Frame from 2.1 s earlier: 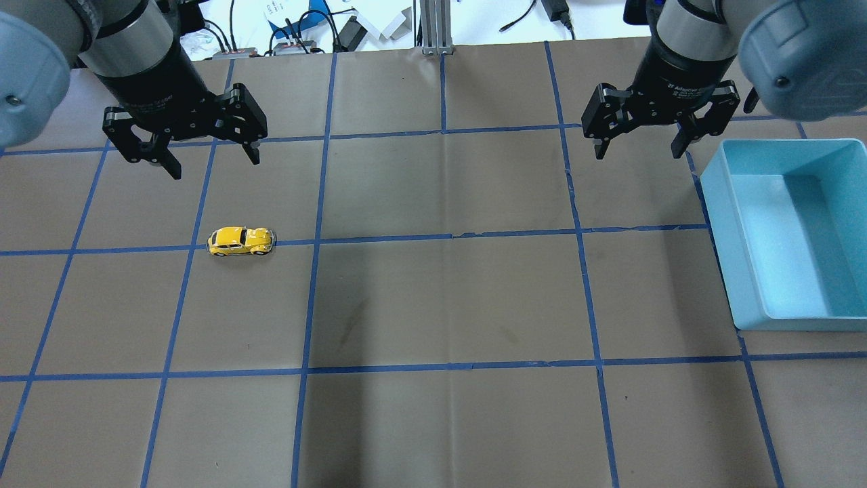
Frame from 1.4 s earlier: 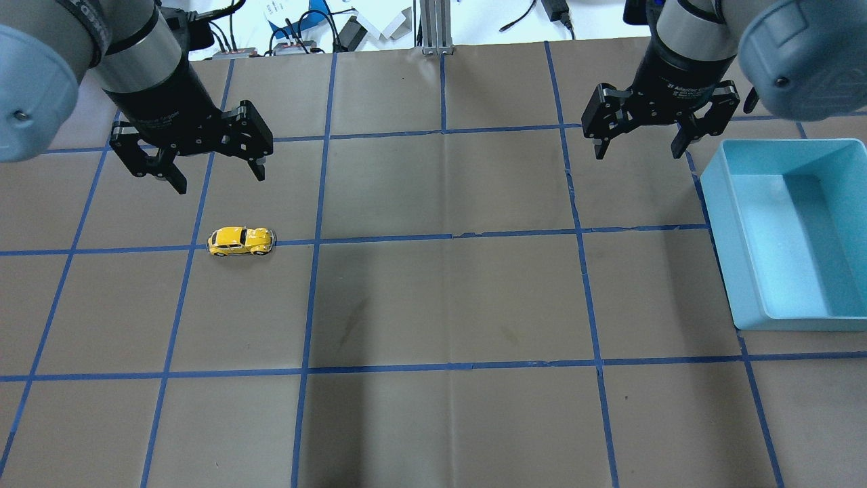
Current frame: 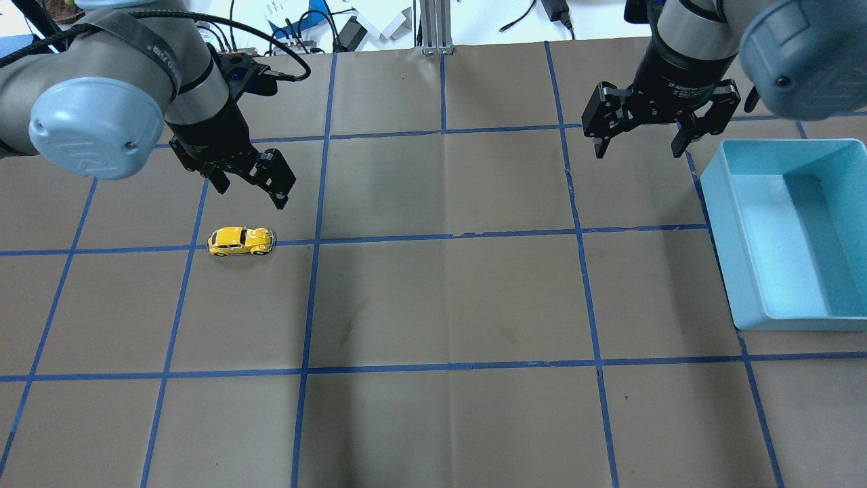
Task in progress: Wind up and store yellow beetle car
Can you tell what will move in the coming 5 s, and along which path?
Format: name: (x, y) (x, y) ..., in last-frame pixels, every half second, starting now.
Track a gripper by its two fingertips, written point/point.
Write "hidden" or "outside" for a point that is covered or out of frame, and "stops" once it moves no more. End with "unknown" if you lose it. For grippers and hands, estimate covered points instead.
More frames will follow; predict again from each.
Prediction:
yellow beetle toy car: (241, 241) (241, 241) (241, 241) (241, 241) (241, 241) (241, 241) (241, 240) (243, 237) (264, 233) (299, 226) (317, 222)
robot's left gripper: (227, 189)/(281, 202) (235, 182)/(276, 207) (229, 178)/(258, 208) (231, 193)/(245, 231) (239, 194)/(240, 236) (233, 206)/(228, 248) (235, 214)/(229, 253) (236, 223)/(233, 243) (269, 216)/(265, 236) (300, 212)/(299, 232) (314, 207)/(314, 227)

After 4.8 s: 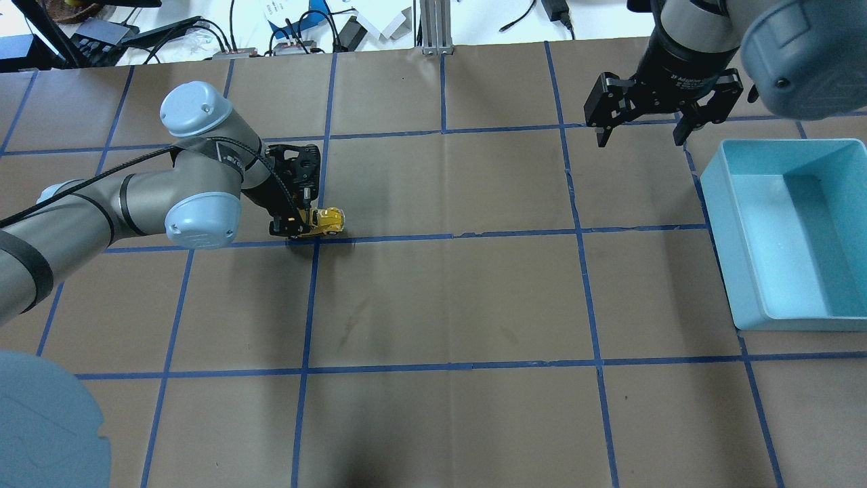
yellow beetle toy car: (313, 224) (328, 220) (332, 220) (325, 224) (321, 227) (318, 231) (314, 232) (307, 232) (301, 232) stops
robot's left gripper: (312, 207)/(312, 227) (324, 206)/(327, 225) (327, 208)/(330, 227) (316, 212)/(318, 231) (312, 214)/(313, 234) (311, 217)/(312, 236) (307, 220)/(308, 239) (303, 219)/(304, 238) (294, 219)/(294, 238) stops

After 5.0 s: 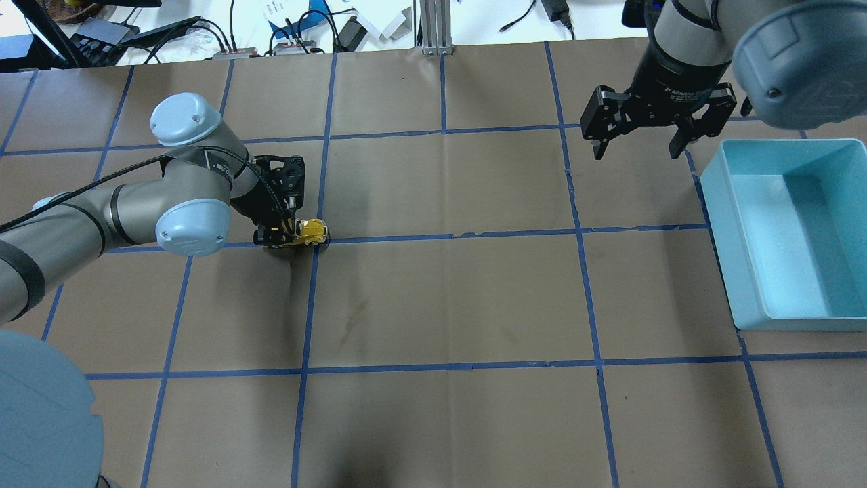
yellow beetle toy car: (295, 233) (279, 233) (277, 233) (273, 233) (269, 233) (266, 233) (264, 233) (257, 233) stops
robot's left gripper: (290, 220)/(288, 240) (271, 220)/(271, 239) (269, 220)/(268, 239) (262, 220)/(261, 239) (259, 220)/(258, 239) (258, 219)/(257, 239) (255, 220)/(254, 239) (249, 220)/(247, 240) (246, 221)/(245, 240) (246, 220)/(243, 240) (239, 221)/(237, 240)

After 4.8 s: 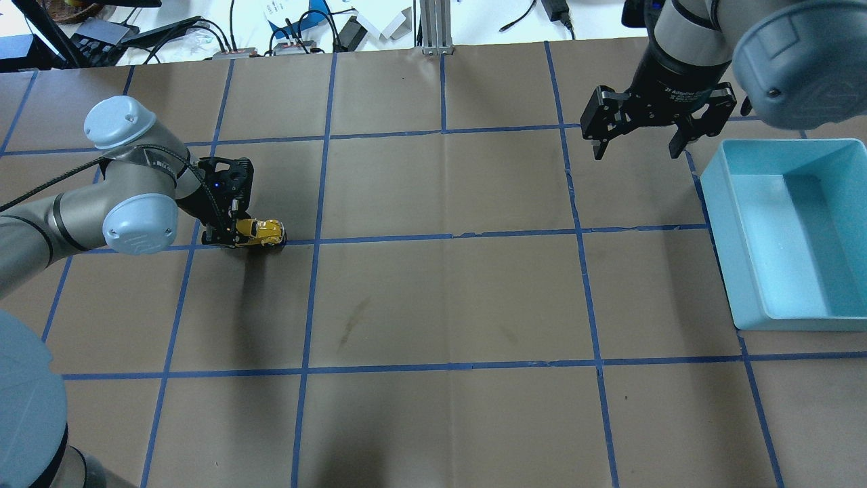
yellow beetle toy car: (253, 233) (244, 234) (234, 235) (241, 234) (282, 231) (345, 228) (435, 223) (522, 218) (601, 213) (664, 209) (672, 209)
robot's left gripper: (243, 220)/(241, 240) (232, 221)/(230, 241) (228, 222)/(225, 241) (222, 221)/(220, 242) (218, 206)/(214, 247) (214, 200)/(212, 241) (212, 182)/(220, 223) (241, 155)/(264, 193) (243, 140)/(286, 170) (199, 150)/(264, 160) (174, 163)/(244, 160)
robot's right gripper: (600, 153)/(670, 152) (602, 153)/(672, 152) (599, 152)/(669, 150) (599, 152)/(669, 151) (600, 153)/(669, 151) (600, 153)/(670, 151) (600, 153)/(669, 152) (599, 153)/(669, 151) (600, 155)/(669, 154) (601, 157)/(670, 153) (634, 153)/(691, 130)

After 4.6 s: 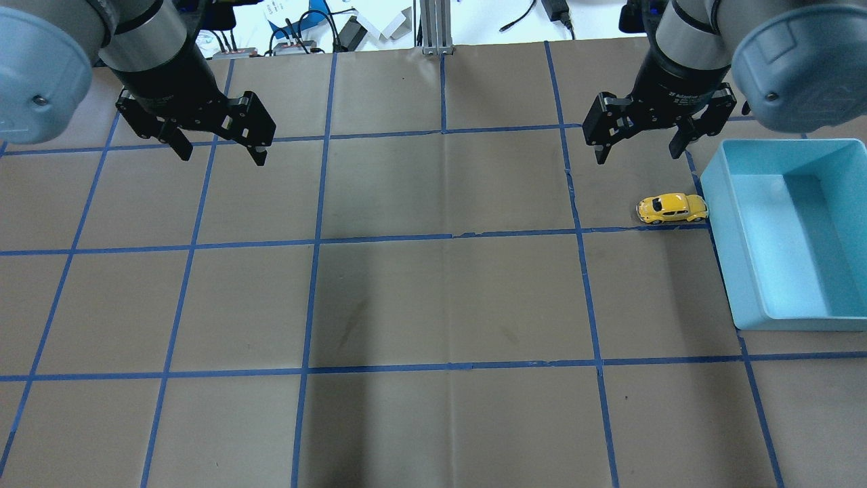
yellow beetle toy car: (672, 209) (672, 209) (672, 209) (672, 209) (672, 209) (672, 209) (671, 207) (671, 202) (682, 168) (693, 135) (722, 143)
robot's left gripper: (193, 153)/(260, 159) (172, 163)/(243, 160) (175, 168)/(245, 163) (178, 167)/(247, 160) (182, 167)/(252, 160) (186, 171)/(255, 163) stops
robot's right gripper: (603, 157)/(671, 152) (640, 152)/(694, 125) (676, 156)/(719, 117) (679, 187)/(699, 141) (675, 208)/(674, 164) (680, 222)/(672, 183) (681, 215)/(672, 182) (677, 208)/(672, 188) (670, 167)/(670, 145) (697, 125)/(703, 102) (750, 150)/(767, 132)

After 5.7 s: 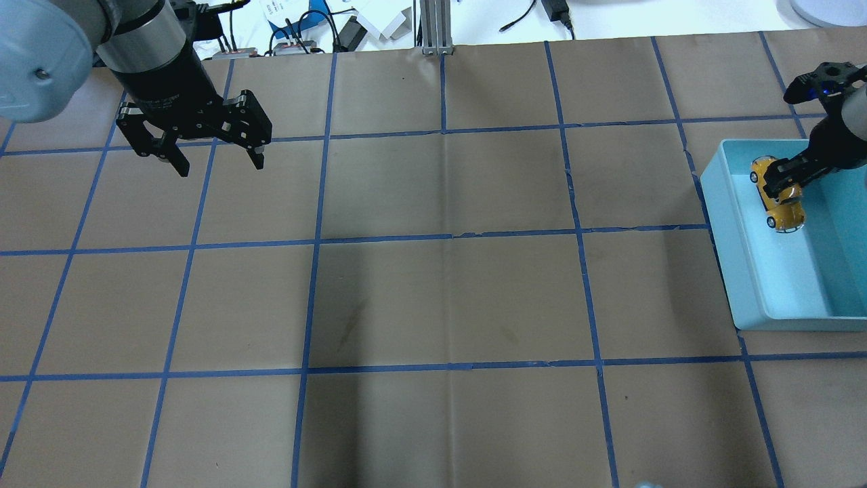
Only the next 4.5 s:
yellow beetle toy car: (778, 194) (792, 217) (804, 239) (800, 249) (796, 259) (794, 264) stops
robot's right gripper: (773, 188)/(799, 180) (790, 210)/(817, 208) (800, 240)/(827, 239) (794, 253)/(821, 252) (796, 229)/(851, 226) (788, 161)/(852, 153) (643, 143)/(713, 133) (596, 154)/(668, 145) stops

